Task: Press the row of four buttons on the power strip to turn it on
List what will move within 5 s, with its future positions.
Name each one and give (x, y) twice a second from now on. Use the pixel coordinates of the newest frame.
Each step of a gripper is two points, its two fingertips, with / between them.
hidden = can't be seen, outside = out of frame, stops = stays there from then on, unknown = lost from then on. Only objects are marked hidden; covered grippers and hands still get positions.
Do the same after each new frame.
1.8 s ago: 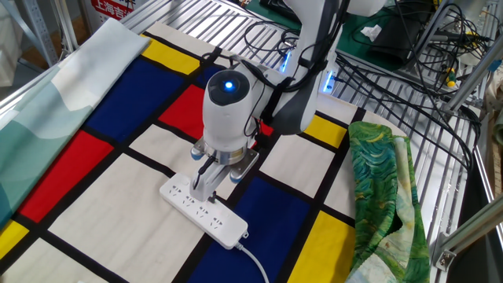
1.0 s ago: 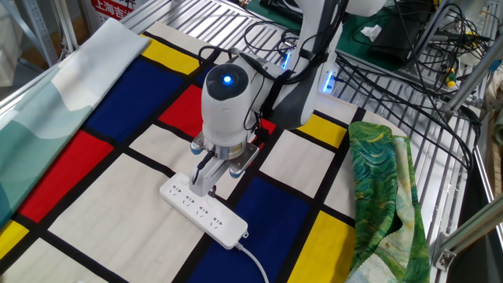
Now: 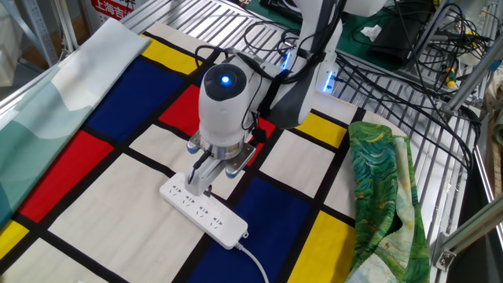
gripper: (229, 170)/(209, 194) (228, 170)/(208, 194) (228, 170)/(208, 194) (230, 171)/(207, 194) (230, 172)/(206, 193) (231, 168)/(208, 190) (226, 160)/(204, 182) (225, 162)/(204, 184) stops

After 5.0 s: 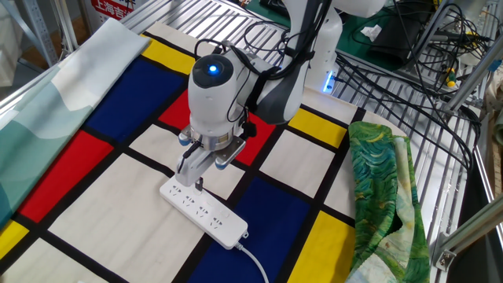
gripper: (223, 165)/(202, 188) (222, 166)/(201, 189) (222, 167)/(201, 190) (222, 170)/(201, 192) (223, 168)/(202, 190) (222, 160)/(201, 182) (221, 158)/(199, 180) (217, 156)/(195, 177) (213, 155)/(191, 176) stops

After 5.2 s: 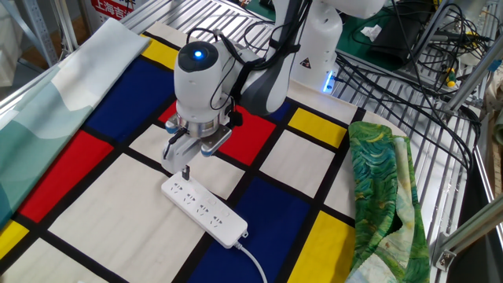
gripper: (210, 156)/(189, 177) (211, 157)/(189, 178) (211, 159)/(189, 180) (211, 159)/(189, 180) (212, 155)/(191, 176) (213, 151)/(195, 174) (215, 149)/(198, 173) (214, 145)/(204, 172) (212, 143)/(208, 172) (209, 142)/(212, 171) (206, 141)/(217, 169)

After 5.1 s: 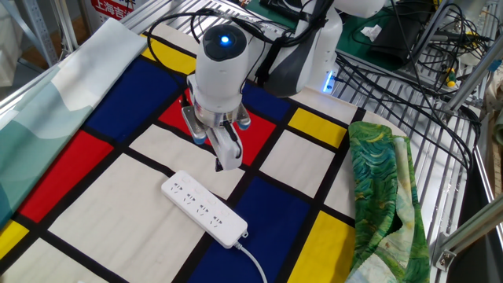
gripper: (206, 141)/(219, 168) (204, 141)/(221, 167) (203, 142)/(220, 168) (203, 142)/(220, 169) (203, 142)/(220, 169) (204, 143)/(218, 171) (203, 144)/(219, 171) (207, 136)/(224, 162) (204, 125)/(224, 150) (201, 117)/(224, 142) (200, 117)/(225, 139)

